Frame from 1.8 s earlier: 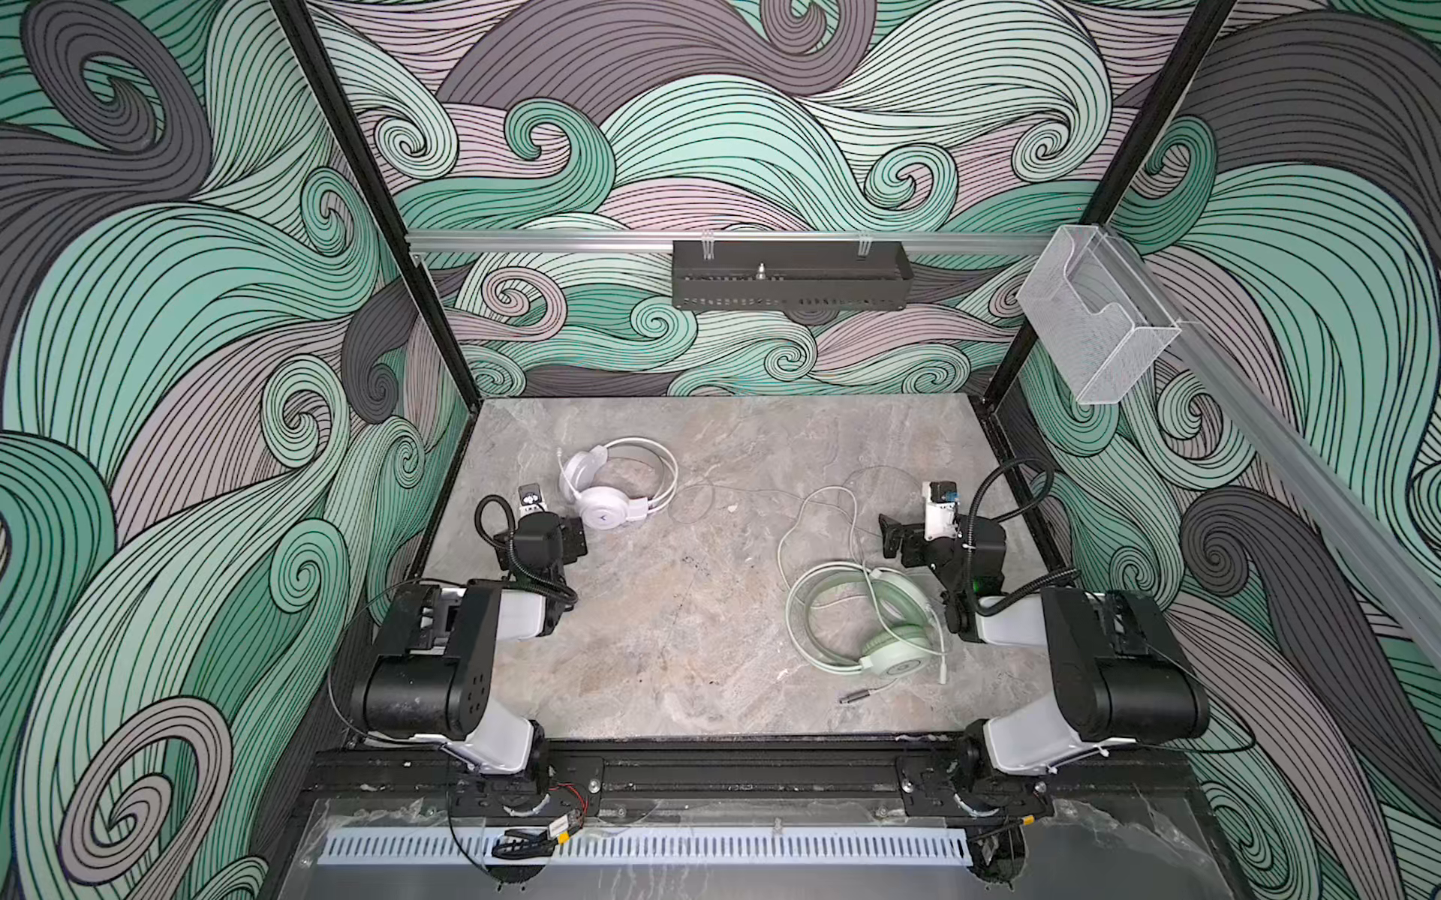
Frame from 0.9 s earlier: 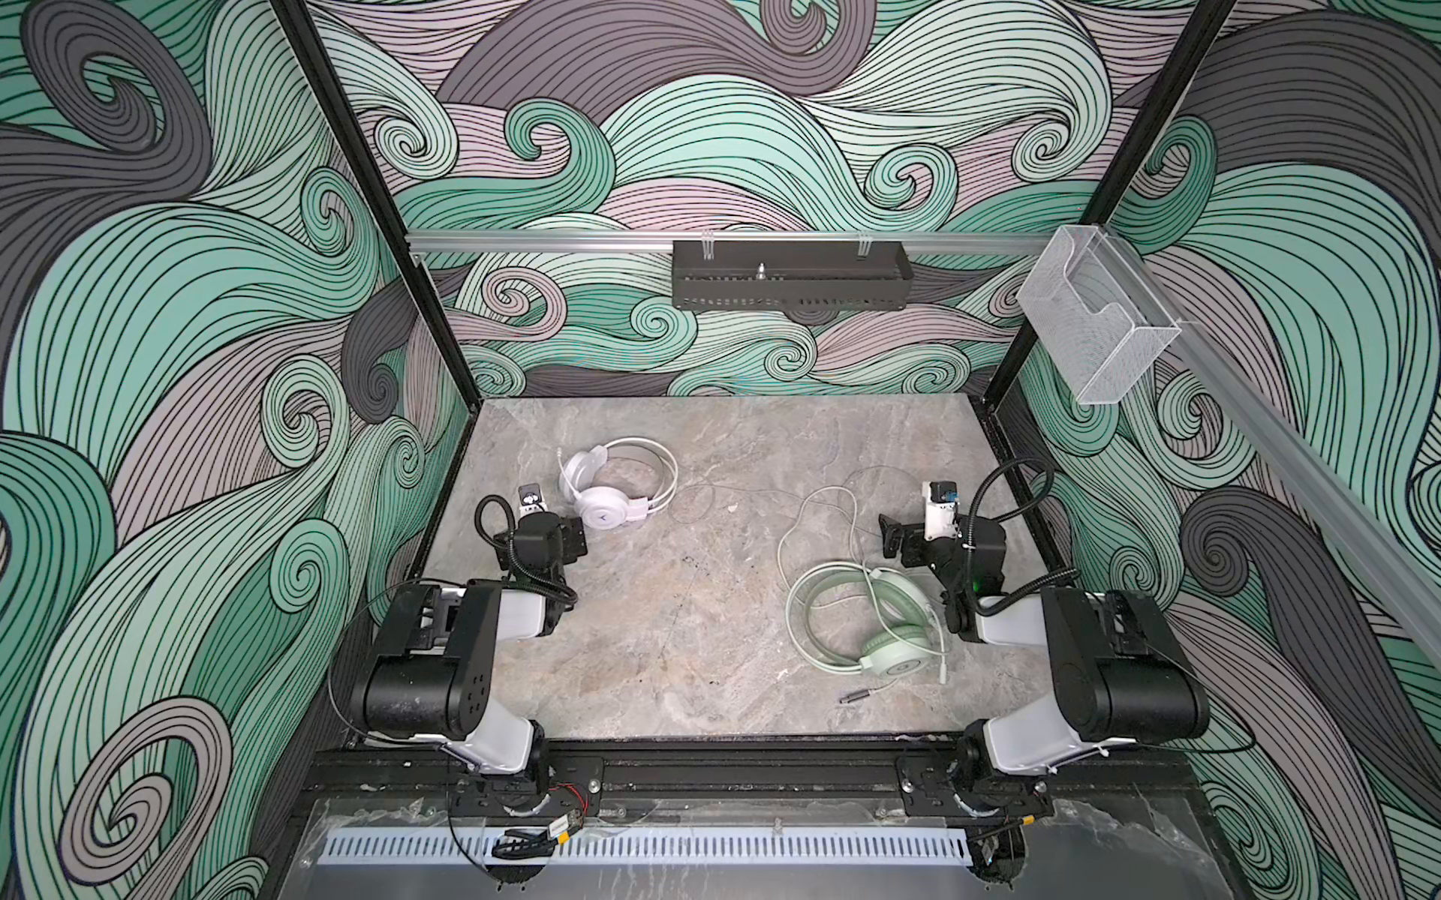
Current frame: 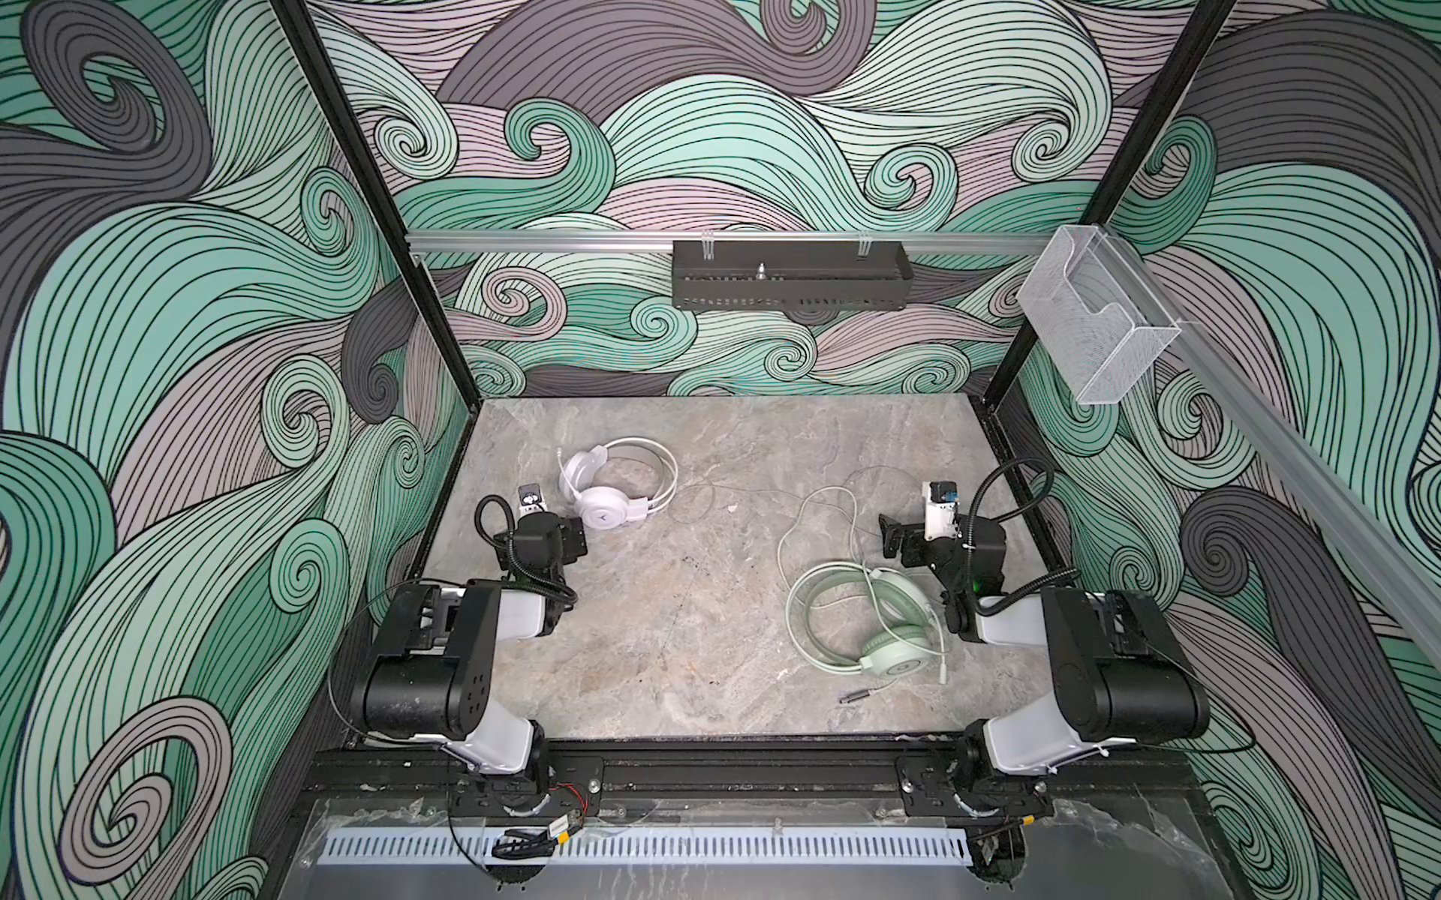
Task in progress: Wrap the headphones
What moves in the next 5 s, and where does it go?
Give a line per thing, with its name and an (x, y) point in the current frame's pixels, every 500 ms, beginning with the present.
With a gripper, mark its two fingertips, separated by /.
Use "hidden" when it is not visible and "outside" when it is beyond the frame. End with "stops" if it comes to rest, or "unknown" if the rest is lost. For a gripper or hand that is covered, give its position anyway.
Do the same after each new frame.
white headphones with cable: (619, 481) (619, 481) (619, 481) (619, 481) (619, 481) (619, 481) (619, 481) (627, 482) (640, 483) (653, 484) (701, 501)
robot's left gripper: (512, 532)/(566, 520) (513, 532)/(566, 521) (508, 507)/(564, 493) (579, 470)/(633, 457) (613, 450)/(657, 440) (638, 459)/(679, 450) (656, 486)/(690, 478) (664, 480)/(684, 475) (673, 476)/(675, 475) (693, 446)/(695, 445) (771, 465)/(772, 464)
robot's right gripper: (882, 517)/(931, 512) (883, 517)/(933, 512) (892, 473)/(946, 474) (849, 455)/(901, 460) (840, 454)/(892, 456) (824, 453)/(876, 452) (825, 453)/(877, 452) (825, 453)/(878, 452) (826, 445)/(879, 444) (842, 433)/(894, 441) (880, 423)/(931, 442)

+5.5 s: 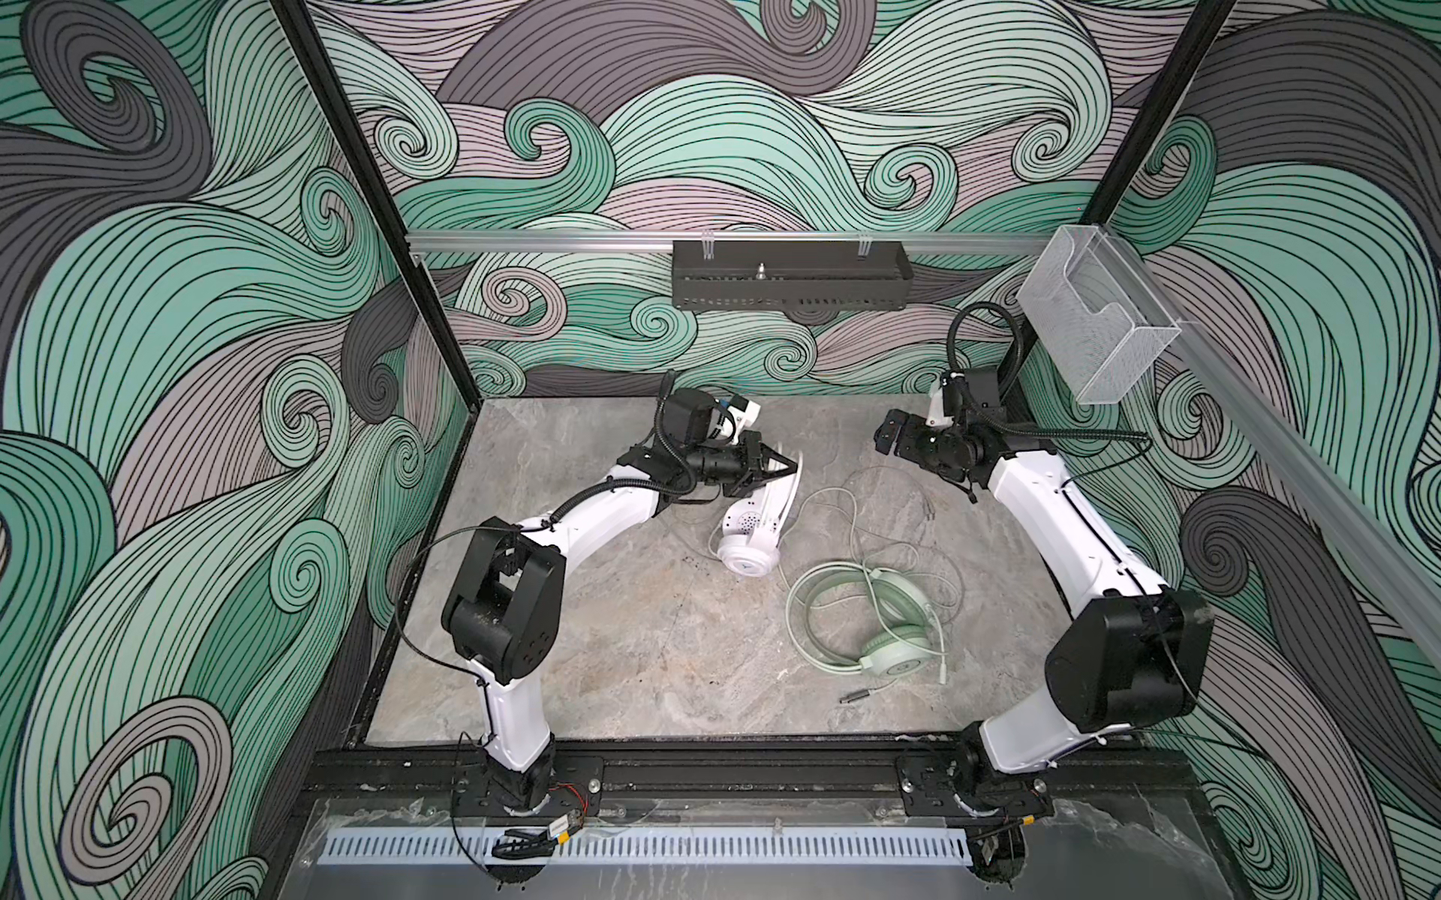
white headphones with cable: (759, 522) (712, 503) (733, 506) (768, 529) (761, 542) (747, 542) (736, 542) stops
robot's left gripper: (795, 471)/(796, 470) (730, 450)/(732, 448) (768, 422)/(769, 421) (817, 470)/(817, 468) (744, 493)/(746, 473) (684, 483)/(699, 450) (627, 507)/(666, 480) (623, 505)/(666, 507) (685, 484)/(717, 504) (720, 468)/(746, 490) (745, 472)/(756, 480)
robot's right gripper: (878, 435)/(928, 455) (855, 437)/(906, 451) (855, 441)/(909, 448) (869, 435)/(926, 441) (866, 439)/(923, 444) (861, 442)/(917, 446) (784, 443)/(842, 432) (769, 476)/(825, 460) (809, 467)/(867, 458) (822, 461)/(880, 457) (830, 458)/(888, 456)

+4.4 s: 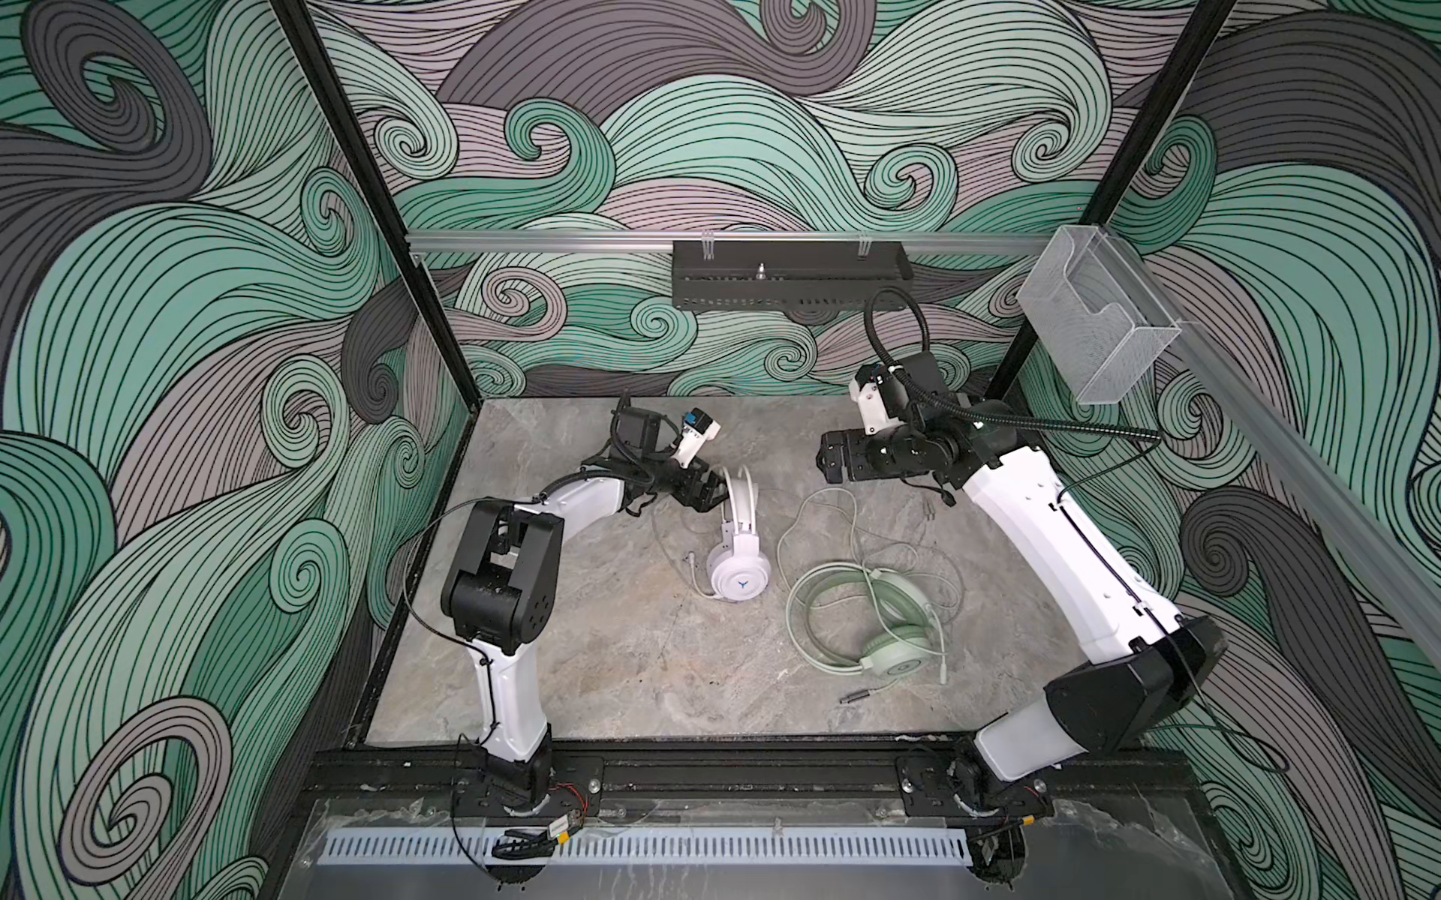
white headphones with cable: (736, 542) (735, 536) (747, 539) (769, 548) (790, 558) (790, 558) (781, 559) (743, 560) (710, 568) (713, 587) (716, 605)
robot's left gripper: (711, 470)/(738, 492) (747, 470)/(757, 479) (718, 483)/(733, 490) (781, 522)/(796, 530) (766, 525)/(786, 536) (700, 515)/(723, 524) (679, 503)/(702, 513) (660, 511)/(684, 522) (634, 533)/(662, 540) (641, 575)/(668, 576) (654, 613)/(677, 609)
robot's right gripper: (821, 462)/(879, 456) (829, 459)/(887, 456) (813, 505)/(867, 507) (831, 512)/(882, 521) (852, 503)/(902, 515) (815, 528)/(863, 530) (829, 551)/(851, 549) (804, 526)/(808, 524) (731, 529)/(735, 526) (719, 538)/(741, 515) (765, 498)/(801, 472)

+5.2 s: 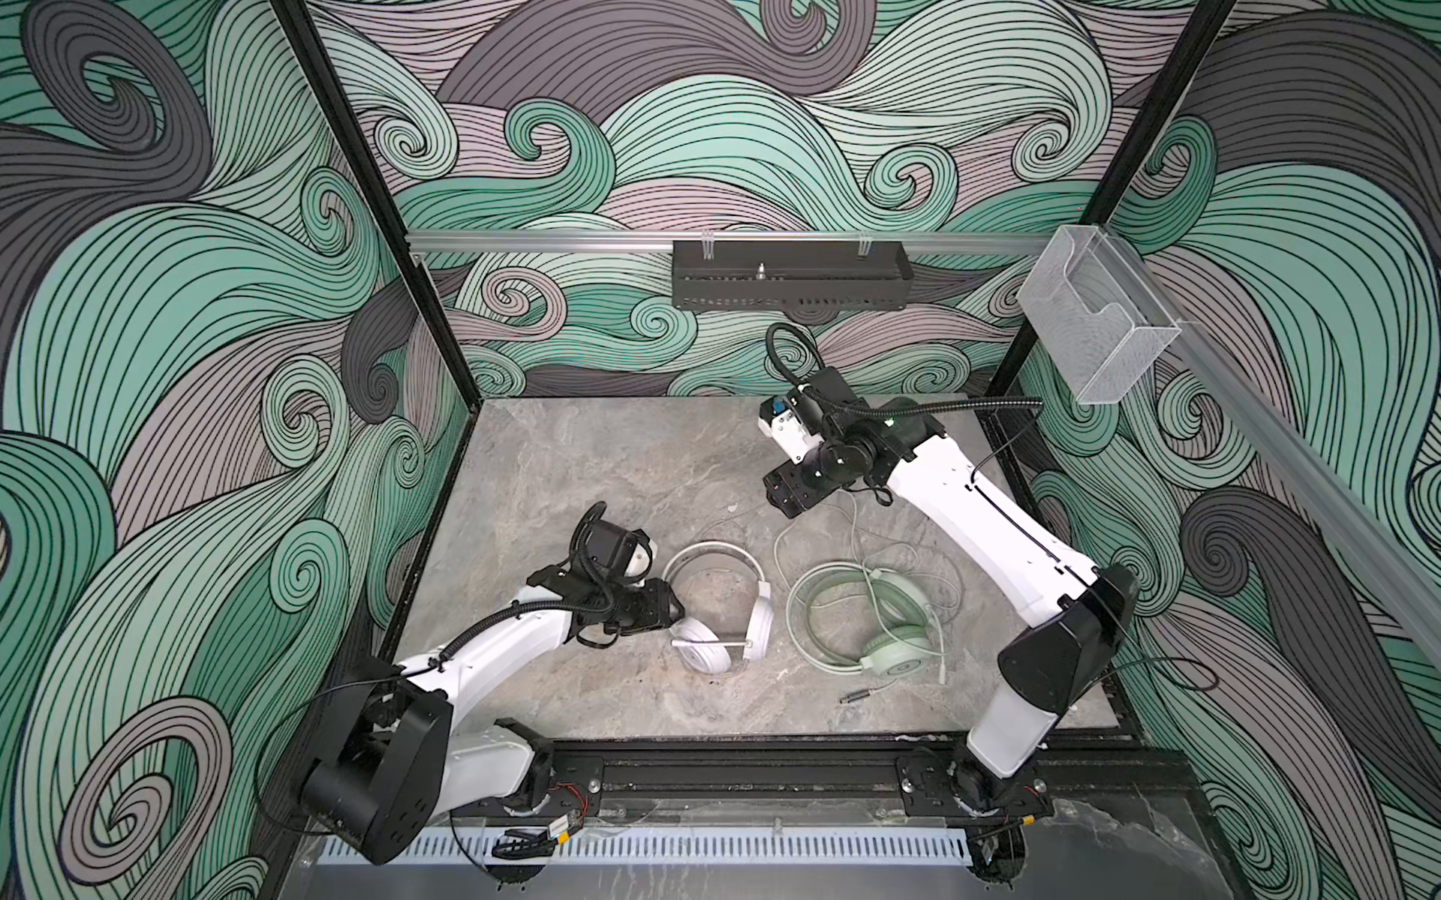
white headphones with cable: (718, 610) (718, 610) (718, 610) (718, 610) (718, 610) (716, 609) (714, 603) (726, 595) (721, 521) (724, 456) (706, 512)
robot's left gripper: (662, 620)/(685, 616) (649, 563)/(697, 562) (653, 551)/(702, 560) (656, 541)/(699, 553) (662, 557)/(700, 572) (663, 560)/(691, 573) (673, 560)/(693, 570) (679, 561)/(686, 565) (666, 488)/(668, 489) (650, 397)/(653, 398) (603, 514)/(606, 514)
robot's right gripper: (773, 499)/(811, 473) (786, 518)/(830, 490) (805, 541)/(855, 512) (804, 536)/(856, 511) (805, 530)/(854, 508) (813, 520)/(862, 500) (825, 511)/(876, 495) (834, 502)/(886, 488) (838, 489)/(890, 476) (813, 443)/(855, 419) (795, 464)/(837, 435)

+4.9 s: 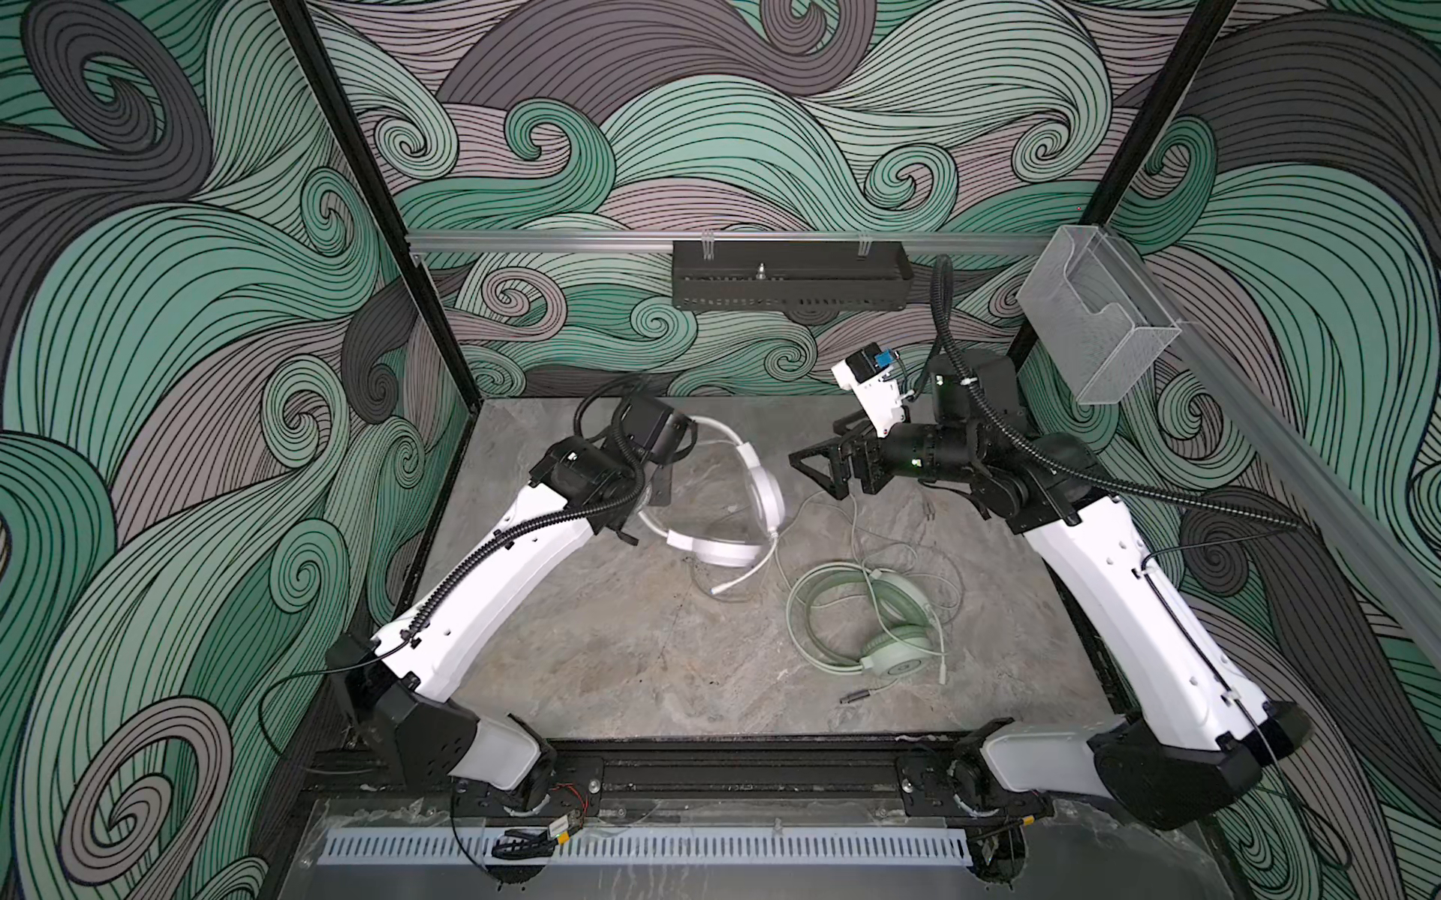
white headphones with cable: (716, 502) (668, 551) (651, 574) (646, 574) (651, 574) (660, 572) (666, 515) (684, 423) (716, 385) (716, 359) (716, 333)
robot's left gripper: (633, 470)/(636, 470) (577, 575)/(580, 574) (584, 616)/(602, 602) (576, 595)/(615, 577) (581, 606)/(610, 596) (596, 598)/(604, 595) (599, 528)/(602, 527) (594, 410)/(597, 410) (624, 361)/(628, 361) (643, 353)/(647, 353) (626, 327)/(630, 326)
robot's right gripper: (793, 459)/(834, 428) (797, 469)/(840, 442) (798, 472)/(842, 445) (798, 472)/(843, 444) (799, 471)/(844, 444) (806, 472)/(852, 444) (814, 499)/(857, 469) (796, 518)/(823, 473) (765, 542)/(775, 486) (756, 523)/(765, 486) (757, 527)/(762, 504)

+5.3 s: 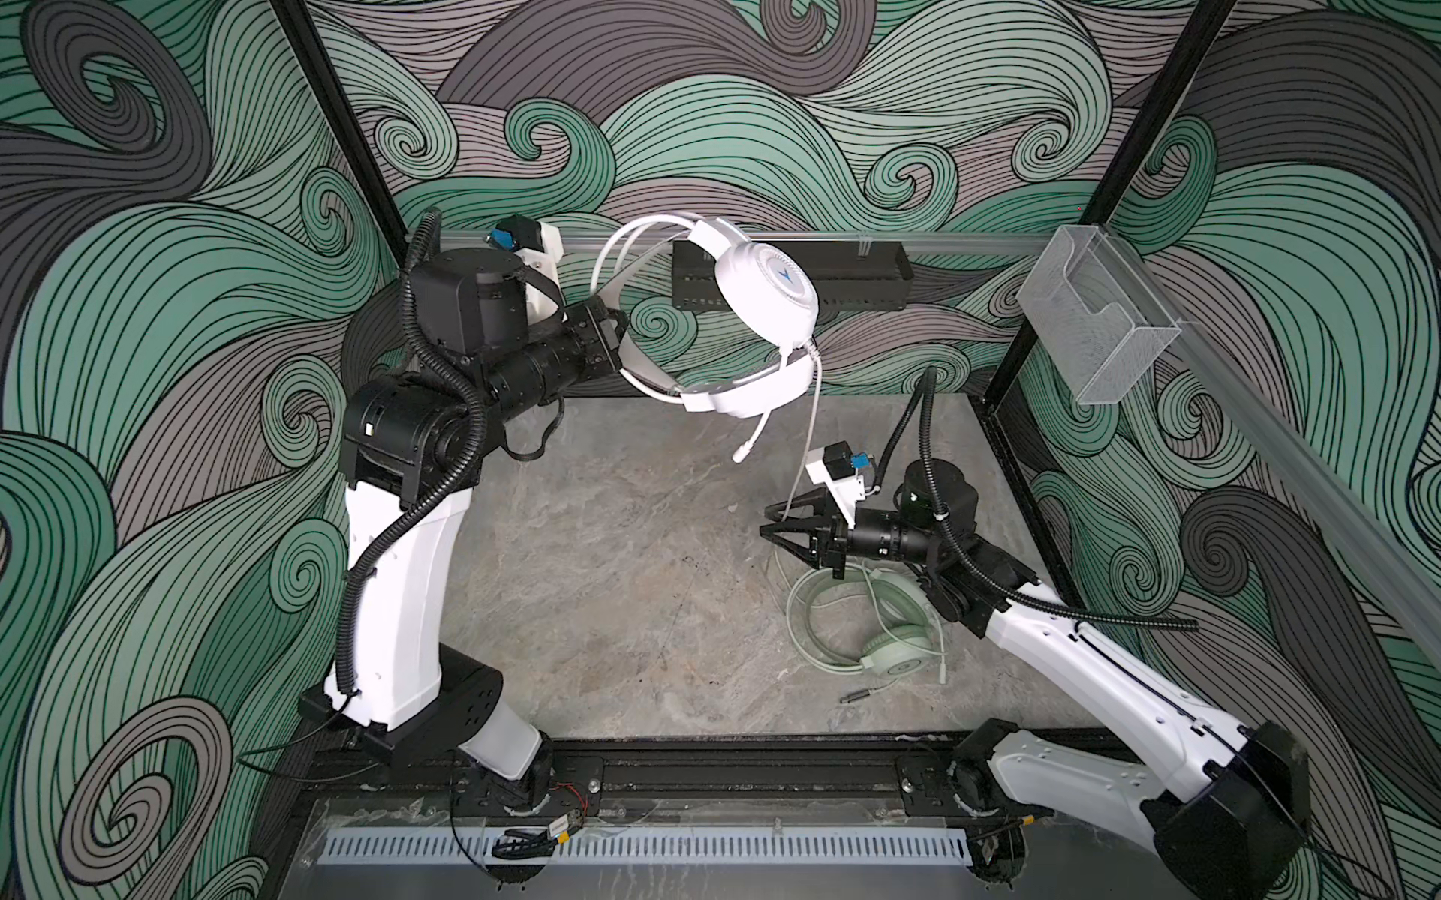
white headphones with cable: (716, 317) (710, 300) (663, 306) (616, 366) (653, 465) (698, 536) (728, 578) (741, 574) (754, 559) (762, 513) (768, 454)
robot's left gripper: (622, 320)/(626, 319) (629, 305)/(632, 304) (577, 324)/(579, 323) (530, 388)/(533, 387) (566, 450)/(569, 449) (640, 499)/(643, 500) (667, 517)/(670, 518) (676, 516)/(679, 517) (689, 507)/(691, 508) (691, 457)/(693, 458) (692, 413)/(694, 413)
robot's right gripper: (760, 530)/(765, 514) (747, 531)/(750, 524) (758, 529)/(758, 528) (813, 475)/(814, 474) (803, 450)/(804, 448) (769, 459)/(770, 457) (778, 467)/(779, 465) (783, 480)/(789, 470) (785, 492)/(808, 456) (785, 491)/(812, 450) (772, 473)/(800, 438)

